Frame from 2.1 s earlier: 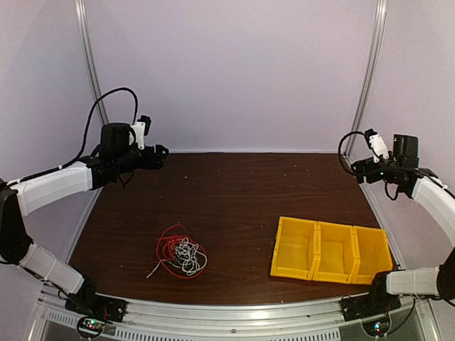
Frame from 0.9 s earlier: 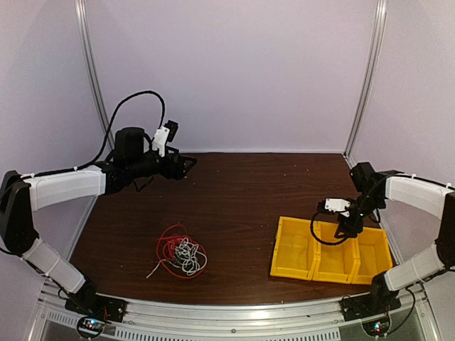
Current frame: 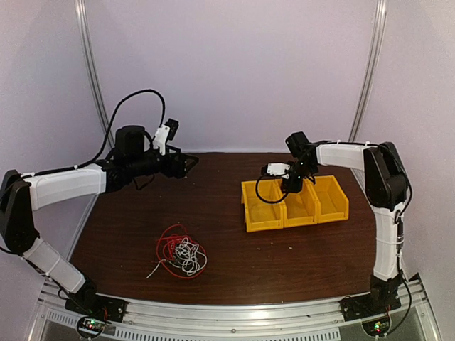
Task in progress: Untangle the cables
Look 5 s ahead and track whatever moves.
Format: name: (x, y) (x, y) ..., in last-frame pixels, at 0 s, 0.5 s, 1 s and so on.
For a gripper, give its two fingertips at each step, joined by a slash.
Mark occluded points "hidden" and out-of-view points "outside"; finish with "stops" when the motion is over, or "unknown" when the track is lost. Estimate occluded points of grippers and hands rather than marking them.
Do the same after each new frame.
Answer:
red cable: (176, 247) (176, 247) (176, 247) (176, 247) (176, 247) (175, 246) (179, 235) (193, 203) (202, 184) (222, 142) (268, 101)
red cable: (178, 251) (178, 251) (178, 251) (178, 251) (178, 251) (178, 250) (182, 243) (196, 222) (204, 224) (211, 230) (210, 227)
red cable: (175, 249) (175, 249) (175, 249) (175, 249) (175, 249) (175, 248) (181, 241) (199, 225) (205, 226) (210, 227) (209, 225)
white cable: (186, 257) (186, 257) (186, 257) (186, 257) (186, 257) (186, 257) (189, 253) (198, 246) (201, 247) (203, 245) (202, 243)
robot's left gripper: (181, 152)/(198, 160) (177, 178)/(196, 186) (146, 196)/(167, 199) (127, 179)/(149, 180) (126, 178)/(149, 179) (126, 178)/(148, 179) (144, 169)/(160, 176) (183, 180)/(193, 196) (199, 197)/(209, 203) (201, 205)/(211, 209) (194, 203)/(206, 205)
robot's right gripper: (282, 192)/(284, 181) (292, 189)/(295, 171) (217, 220)/(215, 207) (180, 241)/(177, 230) (177, 241)/(176, 235) (174, 238)/(174, 237) (176, 209)/(176, 208) (189, 177)/(189, 176) (195, 144)/(195, 144) (243, 76)/(243, 76) (311, 28)/(311, 28)

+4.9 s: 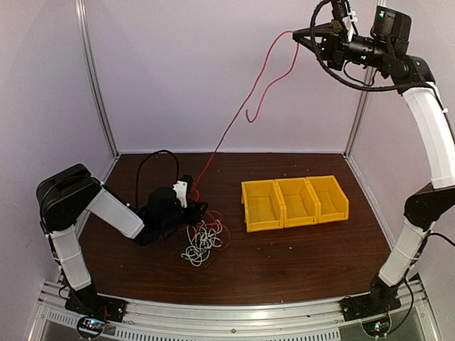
red cable: (247, 107) (327, 87) (311, 109) (298, 138) (289, 150) (272, 164) (261, 192) (256, 207) (253, 212) (253, 211) (255, 208)
red cable: (211, 228) (205, 225) (199, 223) stops
robot's left gripper: (195, 202)/(207, 205) (187, 205)/(200, 207) (182, 192)/(200, 194) (172, 184)/(192, 184) (171, 184)/(191, 184) (170, 184)/(190, 184) (169, 185)/(190, 186) (184, 183)/(201, 185) (220, 193)/(233, 194) (226, 210)/(235, 211) (232, 208)/(232, 208)
robot's right gripper: (294, 36)/(294, 36) (348, 9)/(348, 8) (336, 52)/(336, 51) (327, 94)/(328, 94) (306, 105)/(306, 104) (292, 122)/(292, 122) (271, 161)/(271, 160) (267, 185)/(267, 185) (264, 196)/(265, 196) stops

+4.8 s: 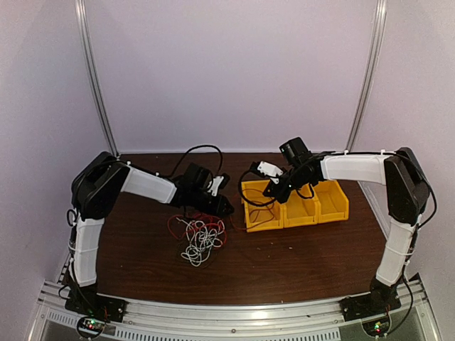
red cable: (254, 211) (256, 203) (260, 201) (261, 200) (264, 205) (263, 209) (262, 208) stops
robot's left gripper: (230, 211)/(233, 211) (235, 190)/(235, 190) (249, 176)/(249, 176) (248, 177)/(248, 177) (259, 187)/(259, 187) (256, 193)/(256, 193) (224, 190)/(238, 200) (197, 187)/(214, 193) (188, 186)/(207, 192) (175, 196)/(193, 199) (170, 206)/(188, 207)
robot's right gripper: (265, 194)/(265, 194) (264, 196)/(264, 196) (262, 192)/(262, 192) (274, 188)/(278, 182) (277, 187)/(282, 178) (271, 183)/(271, 183) (267, 191)/(267, 191) (260, 197)/(260, 197) (266, 190)/(270, 181) (249, 205)/(251, 195) (216, 229)/(215, 218)

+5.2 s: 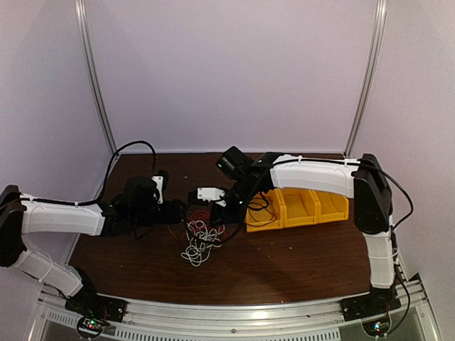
red cable: (197, 226) (197, 226) (194, 213) (191, 179) (231, 120) (258, 108) (260, 151) (262, 198) (252, 216) stops
red cable: (207, 226) (207, 226) (202, 220) (201, 211) (214, 218) (218, 222) stops
robot's left gripper: (168, 206)/(186, 207) (165, 205)/(182, 206) (162, 205)/(176, 209) (188, 193)/(200, 198) (193, 203)/(202, 205) (172, 207)/(187, 208) (163, 193)/(182, 192) (161, 192)/(179, 192) (164, 194)/(182, 193) (177, 194)/(195, 194) (174, 197)/(191, 199)
robot's right gripper: (211, 226)/(211, 221) (212, 226)/(212, 226) (197, 195)/(197, 195) (188, 135)/(188, 135) (244, 63)/(244, 63) (286, 32)/(286, 32) (279, 82)/(279, 82) (283, 109)/(283, 109) (274, 164)/(276, 154) (255, 239)/(251, 219) (240, 246)/(237, 224)

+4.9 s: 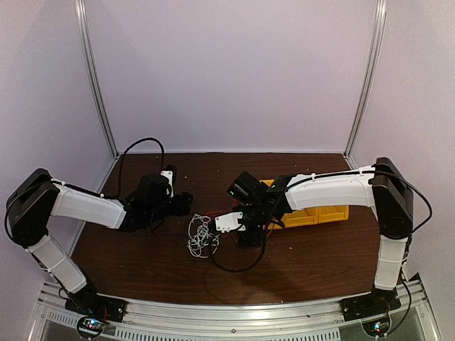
red cable: (252, 216) (253, 215) (254, 213) (257, 208) (260, 198) (260, 205) (260, 205) (259, 205) (256, 205) stops
robot's left gripper: (175, 197)/(192, 198) (172, 199)/(190, 201) (173, 199)/(190, 200) (173, 200)/(190, 201) (188, 199)/(202, 201) (222, 193)/(233, 196) (232, 201)/(241, 203) (240, 197)/(245, 196) (247, 185)/(247, 185) (227, 184)/(232, 183) (218, 187)/(223, 186)
robot's right gripper: (240, 245)/(237, 222) (241, 240)/(240, 219) (243, 240)/(242, 225) (244, 205)/(244, 205) (268, 180)/(268, 179) (253, 199)/(253, 199) (252, 200)/(252, 199) (253, 201)/(253, 201) (253, 200)/(257, 193) (254, 201)/(258, 183) (256, 209)/(256, 194)

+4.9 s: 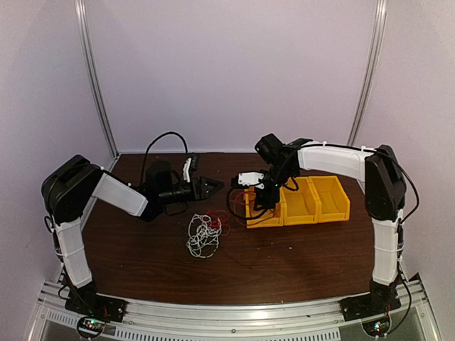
red cable: (256, 206) (260, 196) (262, 185) (265, 164) (268, 146) (270, 128) (272, 132) (268, 156) (262, 182) (260, 194) (260, 197)
red cable: (252, 205) (257, 199) (259, 195) (256, 180) (258, 166) (260, 144) (267, 141) (261, 159) (253, 181) (251, 192) (252, 196)
robot's left gripper: (218, 187)/(223, 185) (217, 186)/(223, 185) (217, 187)/(222, 186) (221, 194)/(227, 193) (230, 193)/(236, 193) (229, 193)/(234, 196) (233, 176)/(239, 180) (238, 188)/(245, 191) (227, 196)/(234, 199) stops
robot's right gripper: (256, 209)/(257, 192) (255, 194)/(255, 194) (266, 164)/(267, 164) (274, 143)/(274, 142) (278, 120)/(278, 119) (283, 95)/(283, 95) (283, 95)/(283, 94) (278, 128)/(278, 127) (263, 172)/(263, 172) (264, 191)/(264, 191) (262, 194)/(263, 194)

